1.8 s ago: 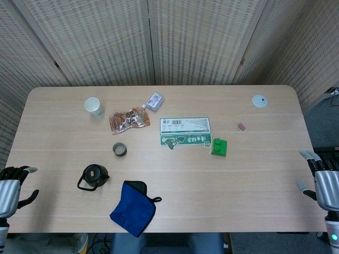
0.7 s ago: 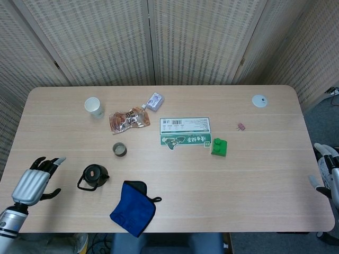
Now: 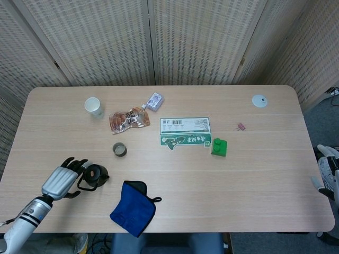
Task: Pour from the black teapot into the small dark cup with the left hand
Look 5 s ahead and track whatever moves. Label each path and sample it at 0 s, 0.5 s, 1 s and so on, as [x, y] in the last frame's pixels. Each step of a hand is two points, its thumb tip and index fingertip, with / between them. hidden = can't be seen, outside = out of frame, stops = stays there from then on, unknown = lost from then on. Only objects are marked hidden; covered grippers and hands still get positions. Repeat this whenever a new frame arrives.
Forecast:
black teapot: [95, 176] [95, 176] [97, 172] [98, 168] stops
left robot hand: [79, 192]/[91, 162] [83, 191]/[96, 162] [85, 184]/[97, 157] [84, 181]/[97, 154] [84, 184]/[96, 162] [85, 190]/[95, 174] [86, 190]/[94, 176] [87, 191]/[94, 177] [88, 192]/[93, 178] [89, 193]/[92, 181] [90, 194]/[90, 184]
right robot hand: [312, 177]/[318, 146] [315, 179]/[321, 147] [317, 179]/[323, 148] [321, 176]/[327, 144] [321, 174]/[328, 141] [321, 174]/[327, 141] [323, 175]/[329, 142] [323, 175]/[330, 143] stops

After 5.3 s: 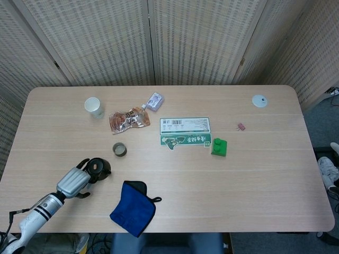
black teapot: [98, 169] [98, 169] [95, 172] [91, 166] [87, 160] [84, 156] [85, 155] [87, 154] [91, 152] [95, 148] [97, 145]
left robot hand: [90, 194]/[88, 186] [92, 185]/[87, 180] [92, 177]/[85, 173] [88, 169]/[82, 164] [84, 161]/[79, 156] [83, 157]/[77, 151] [84, 156]/[78, 150] [86, 156]/[81, 150] [92, 153]/[87, 149] [97, 150]/[94, 146] [101, 148]/[97, 144]

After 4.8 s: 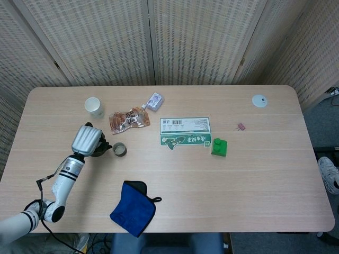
black teapot: [97, 146] [98, 143] [98, 142] [96, 140] [96, 140] [96, 140] [96, 140] [98, 141] [100, 144] [97, 148] [90, 154]
left robot hand: [100, 148]/[96, 144] [103, 148]/[99, 143] [105, 149]/[101, 144] [104, 149]/[100, 144] [104, 149]/[99, 144] [104, 150]/[99, 145] [105, 150]/[100, 145] [105, 149]/[100, 145] [104, 147]/[99, 143] [95, 148]/[90, 144] [86, 154]/[81, 149]

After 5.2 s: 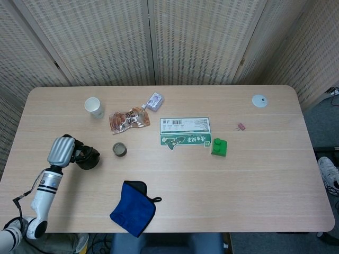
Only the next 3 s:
black teapot: [87, 158] [86, 162] stops
left robot hand: [83, 158]/[78, 153] [84, 164]/[79, 158] [85, 166]/[80, 160] [85, 167]/[82, 161] [82, 167]/[82, 158] [70, 170]/[71, 152] [57, 177]/[52, 163]
right robot hand: outside outside outside outside outside [321, 180]/[328, 148] [305, 184]/[309, 155]

